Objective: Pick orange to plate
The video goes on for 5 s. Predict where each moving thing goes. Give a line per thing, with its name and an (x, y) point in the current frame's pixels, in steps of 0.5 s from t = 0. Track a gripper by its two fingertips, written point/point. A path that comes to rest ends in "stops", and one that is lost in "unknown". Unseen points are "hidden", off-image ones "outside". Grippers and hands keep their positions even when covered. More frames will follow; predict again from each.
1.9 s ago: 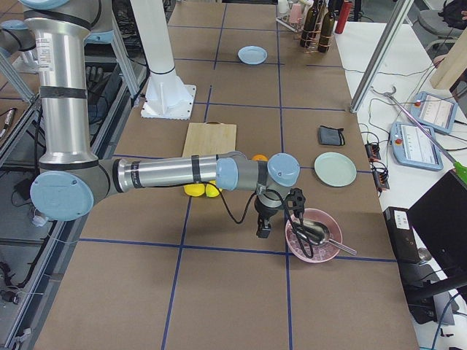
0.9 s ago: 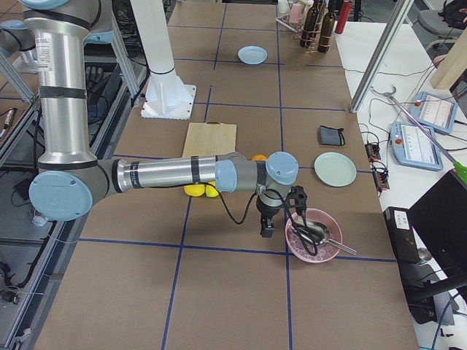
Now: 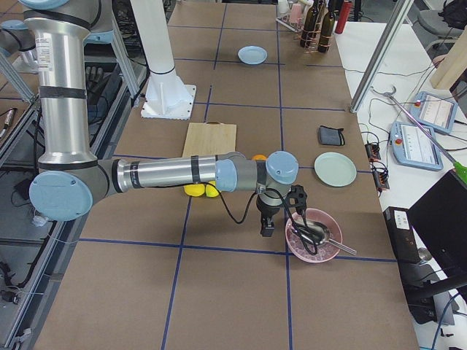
light blue plate: (252, 55) (252, 55) (252, 55) (252, 55) (253, 57) (254, 59) (255, 61) (253, 78) (251, 95) (251, 101) (250, 103)
robot's left gripper: (259, 1)/(256, 6) (259, 14)/(254, 17) (254, 33)/(251, 37) (252, 46)/(249, 51) (251, 49)/(248, 54) (250, 52)/(250, 53) (253, 55)/(253, 55) (252, 76)/(252, 76) (248, 91)/(248, 91) (246, 95)/(246, 96) (246, 91)/(247, 93)
robot's right gripper: (261, 208)/(263, 232) (262, 208)/(264, 232) (262, 208)/(264, 232) (262, 208)/(264, 232) (262, 207)/(264, 231) (262, 207)/(264, 231) (262, 206)/(265, 230) (263, 205)/(265, 229) (262, 202)/(264, 225) (261, 198)/(263, 221) (263, 191)/(267, 214)

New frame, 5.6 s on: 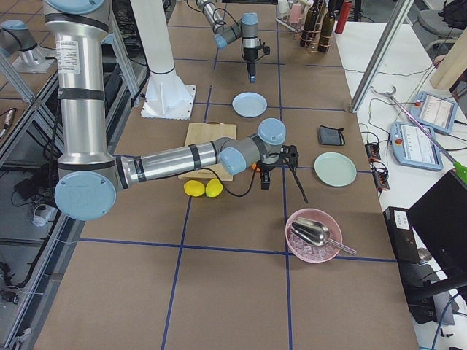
orange: (260, 163) (260, 163) (260, 163) (260, 163) (260, 163) (260, 163) (260, 163) (260, 163) (260, 155) (261, 126) (257, 110)
robot's left gripper: (249, 82)/(251, 85) (249, 81)/(251, 84) (249, 81)/(251, 84) (249, 81)/(251, 84) (249, 80)/(251, 83) (249, 80)/(251, 83) (248, 80)/(251, 83) (248, 80)/(251, 82) (248, 79)/(251, 82) (248, 74)/(250, 76) (248, 64)/(250, 65)
robot's right gripper: (263, 164)/(264, 185) (260, 147)/(260, 165) (258, 149)/(259, 165) (258, 152)/(259, 168) (262, 152)/(263, 168) (262, 156)/(263, 171) (261, 156)/(262, 172) (260, 157)/(261, 172) (260, 154)/(260, 167) (263, 120)/(260, 132) (258, 99)/(254, 109)

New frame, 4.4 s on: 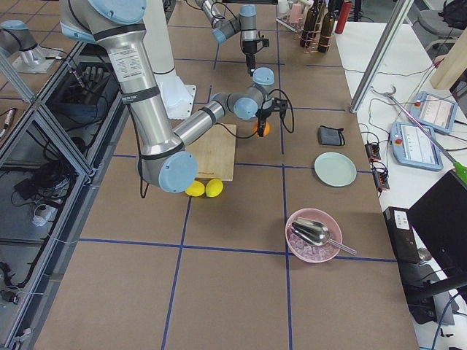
orange: (262, 128) (258, 113) (254, 102) (252, 102) (251, 103) (251, 103) (251, 103) (251, 103) (251, 103) (251, 103) hidden
robot's left gripper: (248, 76)/(250, 78) (248, 64)/(250, 66) (248, 63)/(250, 65) (248, 64)/(250, 66) (248, 64)/(250, 66) (248, 64)/(250, 66) (248, 64)/(250, 65) (248, 63)/(250, 65) (248, 63)/(250, 65) (248, 63)/(250, 65) (251, 58)/(252, 61)
robot's right gripper: (263, 125)/(261, 137) (259, 100)/(254, 110) (257, 98)/(253, 108) (253, 100)/(249, 110) (253, 99)/(249, 109) (254, 98)/(250, 108) (254, 98)/(250, 108) (254, 99)/(250, 109) (254, 97)/(249, 109) (254, 89)/(249, 102) (261, 93)/(255, 107)

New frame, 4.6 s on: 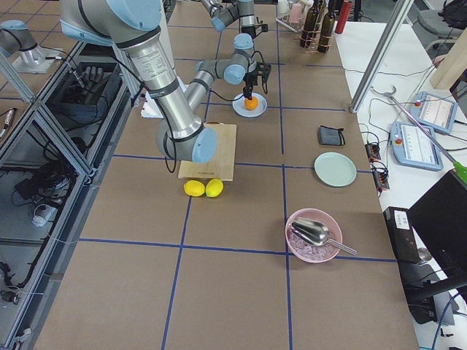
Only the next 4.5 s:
robot's left gripper: (248, 63)/(250, 65) (252, 57)/(252, 59) (261, 35)/(258, 39) outside/(266, 3) outside outside outside outside outside outside
robot's right gripper: (255, 87)/(250, 100) (262, 96)/(256, 111) (270, 124)/(268, 140) (276, 148)/(279, 166) (269, 175)/(273, 197) (263, 185)/(266, 208) (265, 188)/(268, 211) (265, 190)/(268, 214) (265, 191)/(268, 214) (264, 197)/(267, 221)

